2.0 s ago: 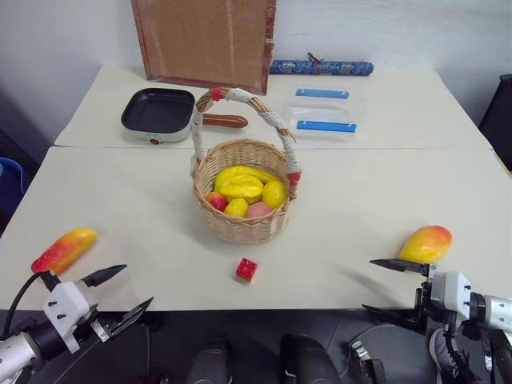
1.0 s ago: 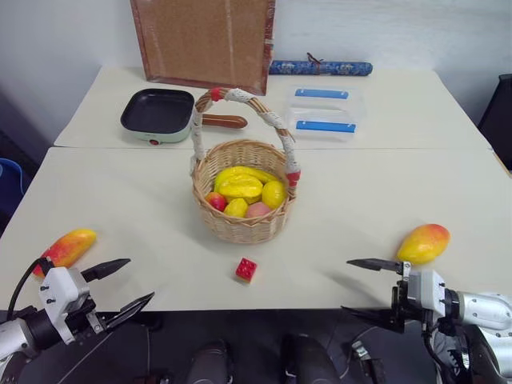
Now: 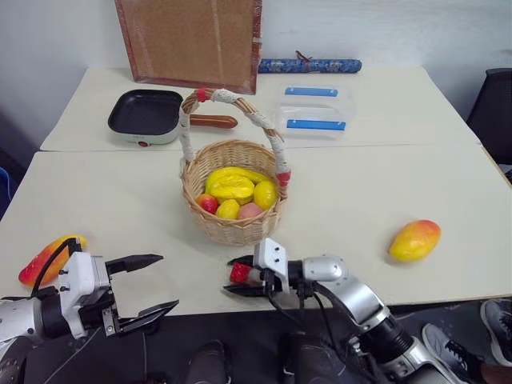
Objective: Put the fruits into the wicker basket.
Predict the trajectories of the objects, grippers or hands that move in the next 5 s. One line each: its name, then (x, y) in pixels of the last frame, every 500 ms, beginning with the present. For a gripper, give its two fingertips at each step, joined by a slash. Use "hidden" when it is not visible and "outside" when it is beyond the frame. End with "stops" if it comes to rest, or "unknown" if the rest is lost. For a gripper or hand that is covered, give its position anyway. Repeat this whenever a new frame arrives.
red and yellow toy brick: (240, 274) (393, 215) (480, 196) (474, 218) (476, 220) (472, 221) (464, 216) (467, 218) stops
long red-yellow mango: (52, 260) (58, 257) (59, 257) (56, 260) (55, 260) (53, 261) (43, 269) (74, 258) (216, 177) (250, 194) (248, 192)
left gripper: (164, 257)/(179, 301) (201, 238)/(214, 281) (216, 221)/(230, 264) (179, 220)/(200, 256) (91, 242)/(124, 265) (3, 279)/(39, 293) (19, 256)/(56, 271) (70, 249)/(94, 261) (216, 169)/(230, 191) (186, 164)/(204, 201) (183, 207)/(197, 244)
right gripper: (226, 263)/(222, 288) (377, 201)/(366, 215) (467, 180)/(454, 185) (432, 193)/(421, 206) (356, 192)/(344, 232) (292, 232)/(291, 284) (290, 228)/(289, 281) (294, 223)/(290, 274) (311, 219)/(302, 266) (358, 210)/(333, 250) (486, 282)/(448, 302)

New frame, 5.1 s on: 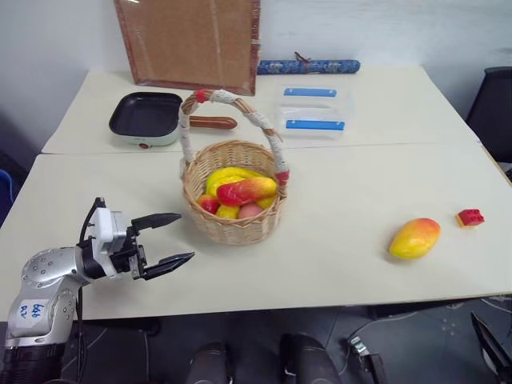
red and yellow toy brick: (470, 218) (472, 218) hidden hidden (466, 216) (466, 216) (465, 215) (464, 213) (468, 214) (468, 213) (461, 209)
long red-yellow mango: (247, 191) (247, 191) (250, 191) (244, 191) (242, 190) (244, 190) (245, 189) (245, 188) (246, 188) (297, 187) (386, 163)
plump yellow-orange mango: (415, 238) (416, 238) (404, 230) (344, 211) (227, 180) (222, 192) (221, 204) (221, 204) (222, 205) (269, 196) (356, 150)
wicker basket: (234, 185) (234, 185) (238, 185) (231, 185) (228, 186) (228, 186) (230, 186) (229, 187) (232, 187) (284, 182) (379, 152)
left gripper: (182, 215)/(195, 253) (188, 210)/(202, 248) (177, 213)/(195, 251) (168, 212)/(188, 247) (149, 209)/(174, 241) (149, 204)/(175, 236) (144, 204)/(168, 237) (146, 204)/(169, 238) (155, 200)/(178, 236) (162, 191)/(185, 229) (178, 181)/(196, 217)
right gripper: (510, 296)/(471, 312) (488, 228)/(457, 233) (396, 223)/(390, 218) (331, 205)/(324, 212) (217, 160)/(203, 198) (215, 152)/(199, 196) (317, 182)/(303, 223) (332, 183)/(320, 213) (253, 160)/(251, 182) (311, 160)/(310, 168) (411, 138)/(406, 142)

